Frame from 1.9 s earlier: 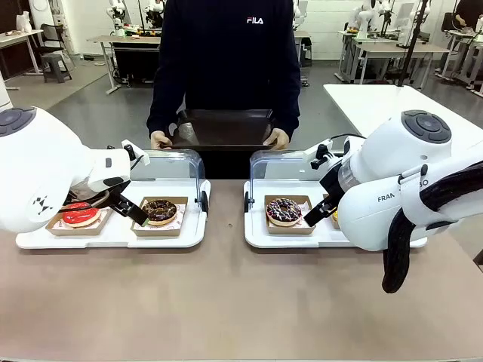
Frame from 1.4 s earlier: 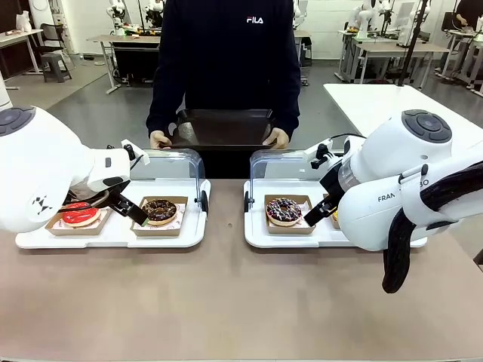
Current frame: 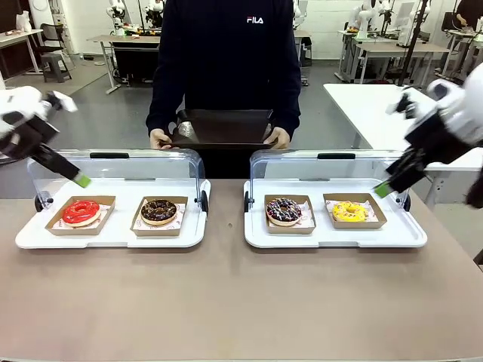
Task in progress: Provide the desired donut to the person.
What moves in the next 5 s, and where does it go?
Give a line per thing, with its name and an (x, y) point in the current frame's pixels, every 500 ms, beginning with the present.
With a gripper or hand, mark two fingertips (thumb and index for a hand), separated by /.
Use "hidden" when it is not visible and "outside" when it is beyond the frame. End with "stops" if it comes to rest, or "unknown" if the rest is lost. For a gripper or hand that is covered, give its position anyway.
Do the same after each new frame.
black serving tray: (223, 129) (223, 129) (223, 129) (223, 129) (223, 129) (223, 129) (223, 129) (223, 128) (240, 127) (242, 124) (247, 122)
hand on the left: (171, 142)/(169, 148) (171, 142)/(170, 148) (171, 142)/(170, 148) (171, 142)/(170, 148) (171, 142)/(170, 148) (171, 142)/(170, 148) (171, 142)/(170, 148) (172, 141)/(170, 147) (189, 136)/(190, 142) (149, 115)/(149, 126) (112, 120)/(98, 136)
hand on the right: (264, 143)/(271, 149) (265, 143)/(271, 149) (265, 143)/(271, 149) (264, 143)/(271, 149) (264, 143)/(271, 149) (264, 143)/(271, 149) (263, 143)/(271, 149) (265, 141)/(271, 148) (285, 138)/(290, 146) (291, 128)/(290, 141) (297, 123)/(293, 139)
robot's left gripper: (89, 185)/(72, 174) (59, 171)/(44, 166) (47, 167)/(35, 163) (31, 161)/(22, 153) (33, 158)/(25, 149) stops
robot's right gripper: (388, 175)/(376, 194) (424, 157)/(417, 176) (439, 155)/(435, 174) (443, 153)/(443, 173) stops

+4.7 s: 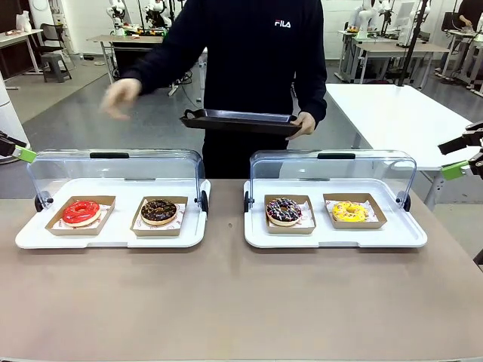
black serving tray: (241, 122) (251, 122) (254, 121) (244, 123) (232, 125) (228, 125) stops
hand on the left: (127, 105)/(127, 118) (103, 130)/(79, 147) (108, 134)/(82, 149) (99, 134)/(76, 149) (96, 135)/(76, 149) (97, 136)/(76, 149) stops
hand on the right: (291, 123)/(288, 139) (300, 124)/(297, 139) (303, 119)/(300, 135) (294, 121)/(291, 137) (282, 124)/(281, 138) (276, 126)/(277, 139) stops
robot's left gripper: (34, 158)/(25, 149) (34, 158)/(25, 149) (34, 158)/(25, 149) (34, 158)/(25, 149) (37, 163)/(30, 151) (21, 205)/(32, 181) (41, 240)/(59, 212) (45, 239)/(61, 211) (55, 238)/(63, 223) (53, 230)/(56, 226) (54, 232)/(55, 230)

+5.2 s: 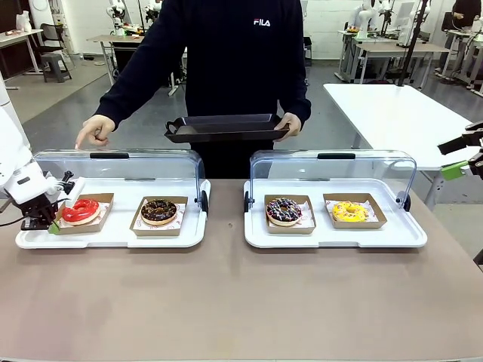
red glazed donut in a cardboard box: (80, 213) (79, 209) (49, 188) (19, 168) (4, 147) (4, 147) (4, 147) (5, 148) (5, 148) (6, 148) (43, 135)
black serving tray: (227, 128) (228, 129) (228, 129) (229, 129) (228, 129) (225, 130) (224, 131) (222, 133) (222, 138) (220, 137) (219, 134)
hand on the left: (99, 139)/(76, 149) (99, 139)/(76, 149) (102, 138)/(80, 149) (106, 138)/(84, 149) (153, 133)/(149, 142) (176, 125)/(172, 133) (168, 125)/(163, 135) (152, 124)/(143, 139) (152, 131)/(142, 145) (148, 129)/(140, 143) (142, 125)/(140, 141)
hand on the right: (275, 128)/(276, 141) (275, 129)/(276, 142) (276, 129)/(277, 142) (277, 130)/(277, 142) (276, 131)/(277, 143) (275, 130)/(279, 141) (281, 129)/(290, 138) (290, 132)/(300, 142) (290, 137)/(301, 146) (288, 135)/(299, 146) (289, 130)/(298, 144)
robot's left gripper: (55, 231)/(55, 231) (55, 224)/(55, 224) (30, 209)/(30, 209) outside outside outside outside outside outside outside outside

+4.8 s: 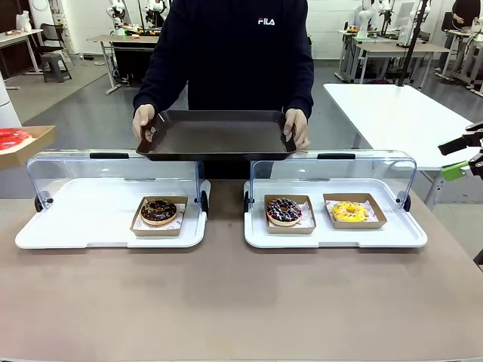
red glazed donut in a cardboard box: (9, 147) (94, 116) (128, 122) (163, 128) (190, 133) (190, 133) (192, 131) (192, 130) (190, 135) (192, 133) (199, 121)
black serving tray: (218, 135) (220, 134) (219, 134) (219, 135) (219, 136) (219, 136) (219, 136) (219, 136) (219, 136) (220, 133) (226, 122)
hand on the left: (143, 124)/(139, 141) (141, 126)/(142, 142) (141, 126)/(141, 142) (141, 126)/(140, 142) (140, 127)/(139, 142) (140, 127)/(139, 142) (140, 128)/(140, 143) (140, 128)/(140, 143) (140, 128)/(140, 143) (144, 126)/(144, 141) (165, 117)/(162, 129)
hand on the right: (286, 134)/(297, 145) (293, 126)/(300, 144) (293, 127)/(300, 144) (292, 128)/(300, 145) (292, 129)/(300, 145) (292, 129)/(300, 145) (292, 129)/(300, 145) (292, 130)/(300, 145) (292, 130)/(300, 145) (292, 127)/(298, 142) (289, 115)/(292, 131)
robot's left gripper: outside (54, 130)/(54, 130) (143, 143)/(143, 142) (162, 151)/(162, 150) (167, 145)/(167, 144) (169, 145)/(169, 144) (172, 141)/(173, 140) (169, 144)/(173, 133) (165, 145)/(169, 133) (159, 141)/(167, 119) (159, 142)/(167, 118)

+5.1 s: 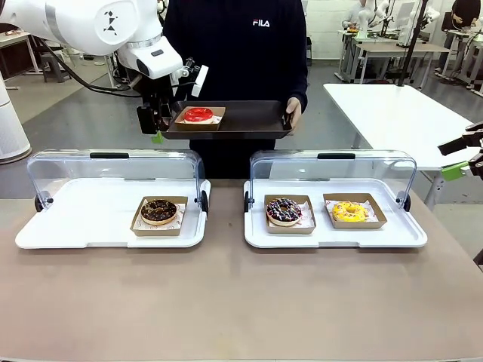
red glazed donut in a cardboard box: (200, 118) (206, 115) (208, 115) (208, 114) (208, 114) stops
hand on the right: (288, 112)/(291, 128) (286, 111)/(291, 128) (285, 123)/(294, 130) (284, 124)/(293, 130) (284, 124)/(293, 130) (282, 123)/(292, 129) (280, 122)/(290, 129) stops
robot's left gripper: (159, 142)/(167, 118) (159, 141)/(167, 117) (159, 141)/(167, 117) (104, 111)/(113, 91) (12, 124)/(19, 97) outside outside outside outside outside outside

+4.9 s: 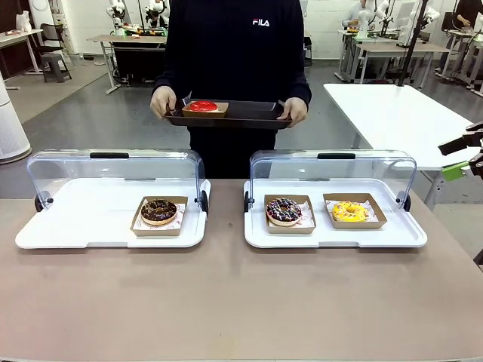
red glazed donut in a cardboard box: (205, 110) (209, 111) (218, 113) (224, 114) (229, 115) (216, 114) (209, 115) stops
black serving tray: (229, 114) (232, 115) (242, 116) (247, 116) (252, 117) (240, 116) (233, 117) stops
hand on the left: (171, 109)/(165, 118) (176, 109)/(169, 119) (183, 108)/(178, 127) (169, 124)/(161, 146) (167, 128)/(157, 150) stops
hand on the right: (278, 118)/(288, 127) (283, 119)/(292, 126) (291, 120)/(302, 125) (296, 120)/(306, 126) (301, 119)/(311, 125) (290, 119)/(300, 125) (283, 118)/(293, 125) stops
robot's left gripper: outside outside outside outside outside outside outside (67, 220)/(89, 189) (101, 249)/(123, 220) (108, 247)/(128, 218) (107, 247)/(127, 218)

